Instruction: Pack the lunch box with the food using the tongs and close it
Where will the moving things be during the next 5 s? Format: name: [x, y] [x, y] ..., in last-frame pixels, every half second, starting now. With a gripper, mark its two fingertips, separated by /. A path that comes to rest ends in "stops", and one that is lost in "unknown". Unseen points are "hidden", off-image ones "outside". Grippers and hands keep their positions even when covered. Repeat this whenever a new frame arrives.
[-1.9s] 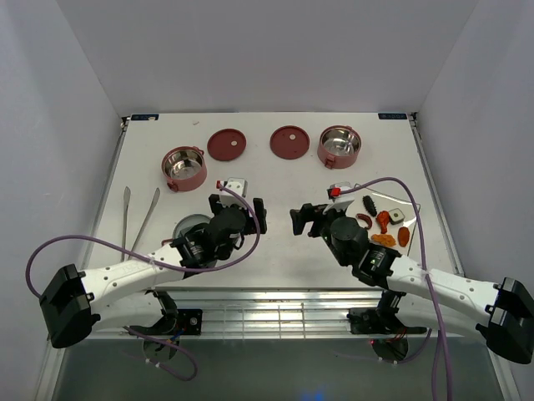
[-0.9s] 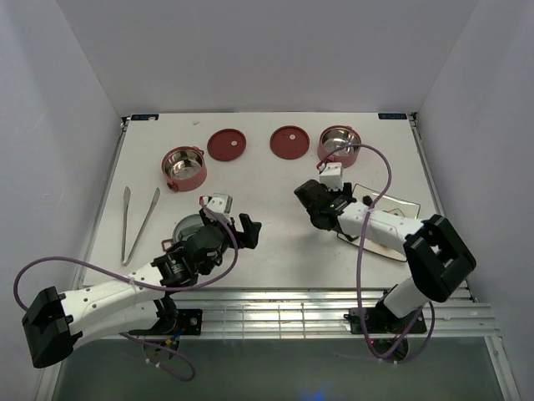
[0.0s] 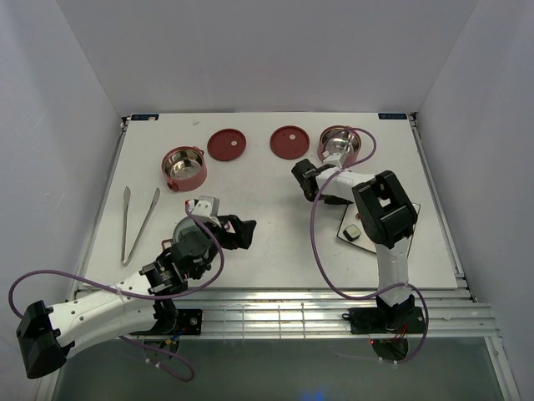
white square plate: [380, 221] [380, 221] [379, 221] [378, 221] [367, 217] [348, 211] [328, 205] stops
sushi roll with plain white top: [352, 233] [352, 233] [352, 233] [351, 234] [342, 232] [326, 229] [310, 225] stops
dark red curved shrimp: [365, 221] [365, 221] hidden hidden hidden hidden [313, 208] stops
orange-brown oval food piece: hidden hidden hidden [402, 236] hidden hidden hidden hidden hidden [351, 206] [351, 206]
robot's left gripper: [229, 216]/[254, 220] [229, 216]/[254, 221] [228, 215]/[253, 219] [227, 214]/[252, 218] [227, 214]/[252, 218] [225, 213]/[250, 217] [223, 214]/[248, 216] [232, 175]/[262, 176] [157, 154]/[184, 146] [128, 200]/[154, 192] [122, 211]/[148, 205]
robot's right gripper: [345, 199]/[357, 198] [348, 196]/[358, 196] [351, 197]/[356, 197] [353, 197]/[354, 197] [334, 190]/[335, 190] [304, 189]/[305, 189] [286, 192]/[294, 191] [272, 188]/[291, 184] [317, 202]/[335, 202] [336, 193]/[350, 195] [332, 194]/[344, 194]

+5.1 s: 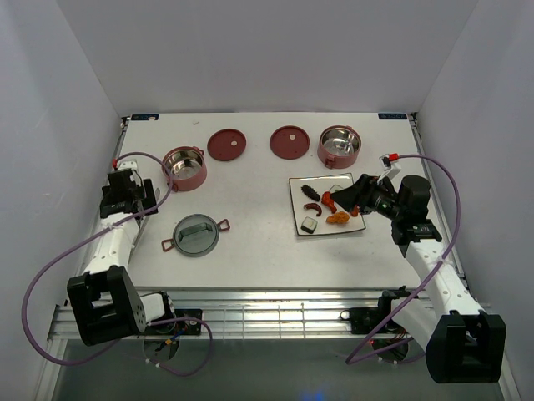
metal tongs: [135, 224] [135, 224] [135, 224] [135, 224] [134, 224] [132, 223] [130, 223] [131, 223] [131, 222] [131, 196] [182, 171]
robot's left gripper: [120, 211]/[147, 206] [123, 222]/[148, 219] [128, 228]/[151, 225] [131, 229]/[150, 227] [141, 229]/[148, 228] [122, 211]/[126, 210] [118, 215]/[129, 213] [128, 225]/[138, 223] [136, 225]/[137, 225] [130, 221]/[130, 221] [191, 160]/[191, 160]

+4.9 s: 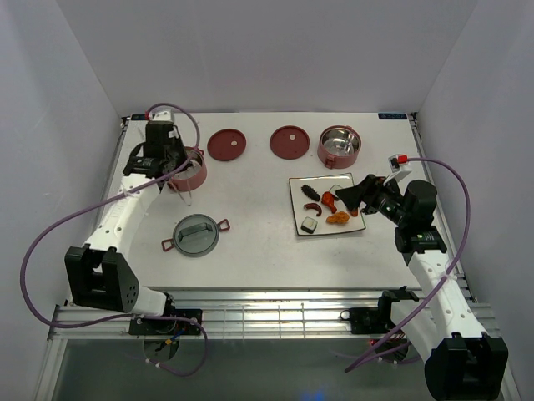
metal tongs: [173, 166] [242, 201] [263, 213] [261, 213] [260, 213] [260, 213] [260, 213] [259, 212] [259, 203] [264, 191] [274, 205]
robot's left gripper: [184, 161]/[184, 161] [262, 203]/[262, 203] [266, 214]/[271, 214] [256, 190]/[283, 191] [251, 207]/[276, 207] [247, 229]/[269, 227] [248, 222]/[269, 221] [249, 217]/[269, 216] [248, 217]/[264, 217] [251, 203]/[267, 205] [266, 217]/[280, 223]
robot's right gripper: [338, 190]/[352, 190] [345, 196]/[362, 197] [350, 201]/[368, 203] [350, 201]/[368, 203] [351, 200]/[369, 202] [350, 205]/[369, 206] [350, 207]/[368, 208] [350, 207]/[369, 208] [350, 207]/[369, 208] [346, 217]/[363, 217] [345, 217]/[363, 217]

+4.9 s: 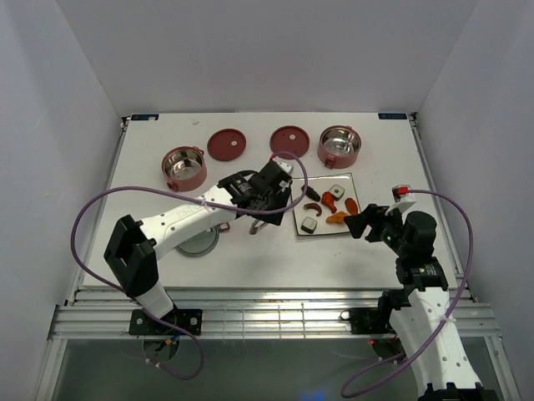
metal tongs: [274, 203] [279, 220] [289, 229] [292, 231] [293, 231] [292, 218] [294, 218] [298, 230] [299, 231] [298, 233] [296, 234]
robot's left gripper: [264, 214]/[279, 220] [267, 222]/[283, 229] [276, 233]/[293, 242] [278, 234]/[295, 244] [281, 235]/[295, 243] [281, 218]/[292, 223] [281, 217]/[295, 223] [285, 231]/[299, 238] [286, 233]/[301, 241] [286, 235]/[300, 243] [285, 236]/[296, 241]

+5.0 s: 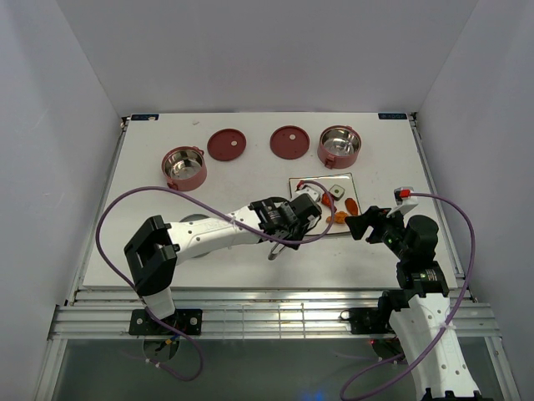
metal tongs: [296, 234] [293, 200] [202, 147] [191, 160] [190, 169] [195, 165] [202, 158] [238, 162] [282, 187] [291, 194] [301, 200]
robot's left gripper: [285, 235]/[295, 241] [278, 200]/[289, 205] [196, 156]/[207, 153] [182, 172]/[192, 168] [183, 183]/[193, 179] [182, 187]/[194, 181] [181, 183]/[195, 176] [229, 171]/[245, 169] [276, 195]/[292, 199] [282, 204]/[298, 207] [289, 208]/[305, 210]

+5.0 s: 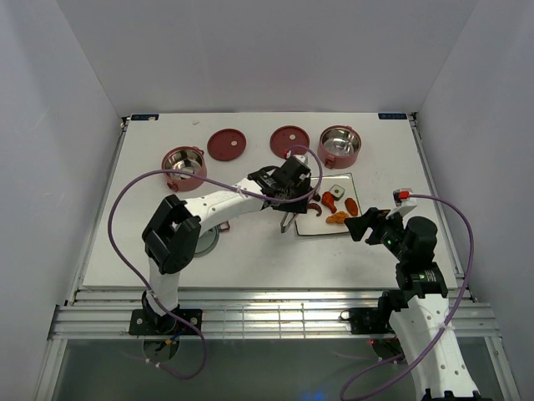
metal tongs: [301, 200] [303, 197] [304, 194] [309, 200] [312, 202] stops
robot's left gripper: [290, 208]/[306, 210] [296, 202]/[312, 204] [291, 203]/[306, 205] [295, 209]/[310, 210] [297, 212]/[311, 213] [299, 209]/[311, 211] [298, 212]/[310, 214] stops

